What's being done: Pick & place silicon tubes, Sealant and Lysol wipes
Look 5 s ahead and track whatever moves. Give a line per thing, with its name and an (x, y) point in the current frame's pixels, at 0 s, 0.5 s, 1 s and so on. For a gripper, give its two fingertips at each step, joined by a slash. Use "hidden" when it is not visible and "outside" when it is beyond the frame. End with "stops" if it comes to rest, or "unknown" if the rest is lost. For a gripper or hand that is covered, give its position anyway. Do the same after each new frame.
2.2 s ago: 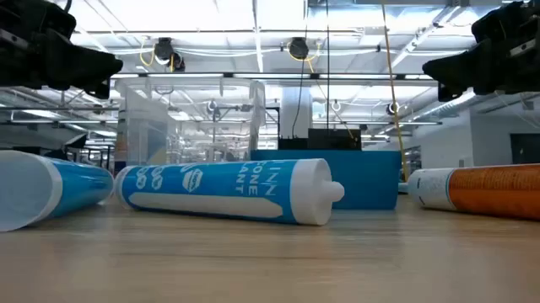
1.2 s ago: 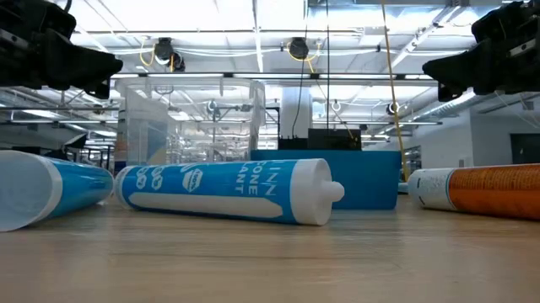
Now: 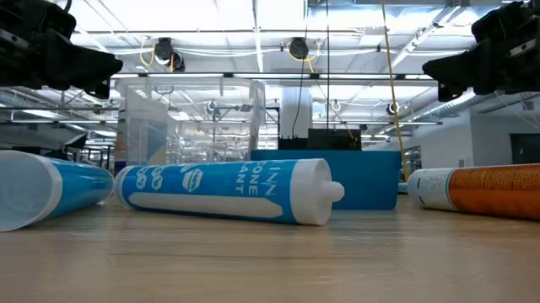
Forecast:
orange sealant tube: hidden hidden hidden hidden hidden hidden hidden hidden hidden (394, 91) (357, 106)
robot's right gripper: (424, 79)/(424, 79) (424, 80)/(424, 80) (424, 63)/(424, 63) (413, 65)/(412, 67) (456, 109)/(457, 112) (498, 150)/(506, 144) (513, 198)/(527, 193) (534, 213)/outside (432, 137)/(441, 142) (348, 51)/(354, 72) (306, 66)/(315, 83)

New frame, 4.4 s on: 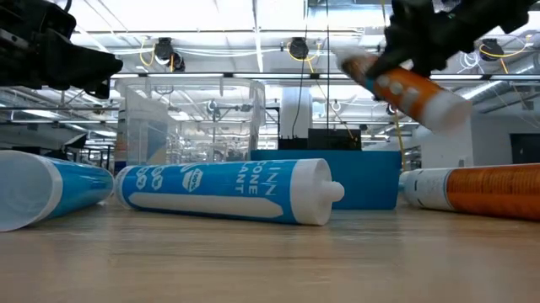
orange sealant tube: (402, 88) (364, 103) (327, 119) (303, 129) (302, 133) (305, 137) (306, 138) hidden hidden hidden hidden
blue plastic bin: (326, 179) (326, 179) (326, 179) (326, 179) (326, 179) (327, 179) (329, 179) (334, 179) (333, 179) (324, 179) (315, 179)
robot's right gripper: (362, 66)/(369, 85) (312, 65)/(321, 83) (285, 83)/(295, 99) (281, 112)/(292, 126) (277, 108)/(287, 124) (284, 130)/(296, 143) (279, 128)/(300, 147) (274, 112)/(288, 130) (315, 148)/(316, 138) (315, 187)/(312, 170) (298, 162)/(300, 151)

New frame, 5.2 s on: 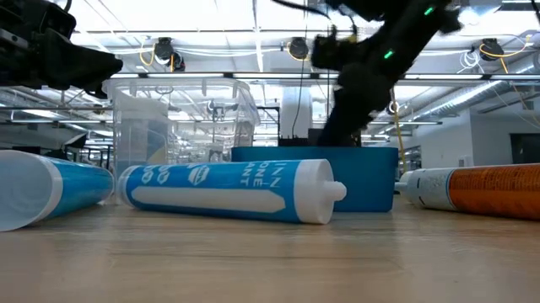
orange sealant tube: (494, 191) (494, 191) (492, 191) (490, 191) (475, 137) (436, 68) (336, 82) (295, 104) (296, 125) (295, 155) hidden
blue plastic bin: (315, 179) (315, 179) (315, 179) (300, 179) (290, 179) (290, 179) (290, 179) (290, 179) (290, 179) (277, 179) (268, 179)
clear plastic bin: (181, 137) (181, 137) (181, 137) (172, 138) (165, 138) (165, 138) (165, 138) (165, 138) (165, 138) (150, 139) (139, 139)
blue silicone tube: (49, 189) (49, 189) (49, 189) (49, 190) (36, 190) (19, 190) (25, 190) stops
robot's right gripper: (323, 140)/(328, 138) (476, 128)/(491, 144) (507, 183)/(524, 187) (533, 224)/outside (496, 170)/(509, 182) (382, 36)/(390, 68) (287, 56)/(297, 76) (272, 105)/(284, 120) (276, 121)/(289, 135) (272, 116)/(291, 136) (272, 116)/(290, 134)

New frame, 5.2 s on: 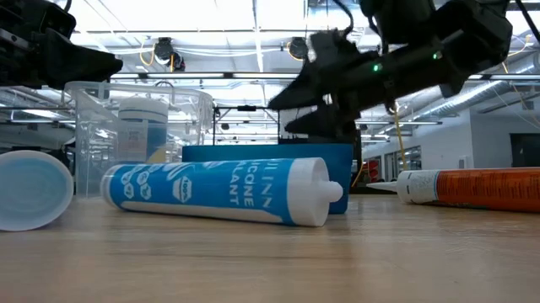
orange sealant tube: (483, 189) (483, 189) (483, 189) (482, 189) (480, 189) (476, 189) stops
robot's right gripper: (270, 105)/(284, 123) (268, 73)/(275, 81) (431, 109)/(430, 111) (529, 180)/(525, 185) (528, 189)/(524, 204) (456, 159)/(436, 177) (405, 188)/(393, 178) (380, 181)/(380, 163) (423, 143)/(420, 134) (477, 143)/(470, 135) (466, 164)/(473, 153)

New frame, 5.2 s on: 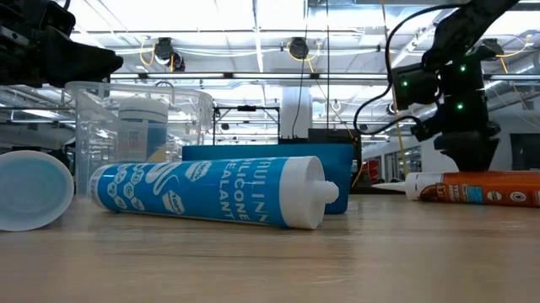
orange sealant tube: (474, 188) (469, 188) (466, 188) (465, 189) (465, 189) (460, 189) stops
blue plastic bin: (267, 179) (267, 179) (267, 179) (267, 179) (267, 179) (264, 179) (262, 179) (262, 179) (260, 179) stops
robot's right gripper: (469, 174)/(476, 166) (457, 160)/(465, 160) (464, 140)/(471, 147) (473, 146)/(474, 151) (485, 172)/(482, 173) (484, 213)/(481, 205) (478, 216)/(476, 209) (479, 217)/(476, 209) (479, 216)/(477, 209) (484, 217)/(480, 210) (484, 217)/(481, 210)

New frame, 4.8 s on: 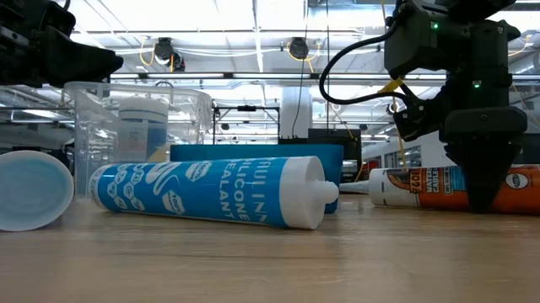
orange sealant tube: (457, 189) (461, 188) (467, 140) (469, 126) (459, 106) (428, 73) (417, 42) (413, 38) (376, 50) (321, 83) (300, 119)
robot's right gripper: (484, 217)/(480, 210) (480, 201)/(477, 197) (471, 149)/(474, 150) (465, 134)/(469, 136) (448, 115)/(451, 117) (401, 74)/(405, 75) (389, 26)/(381, 42) (399, 8)/(382, 30) (354, 28)/(350, 53) (291, 64)/(296, 79) (279, 117)/(287, 126)

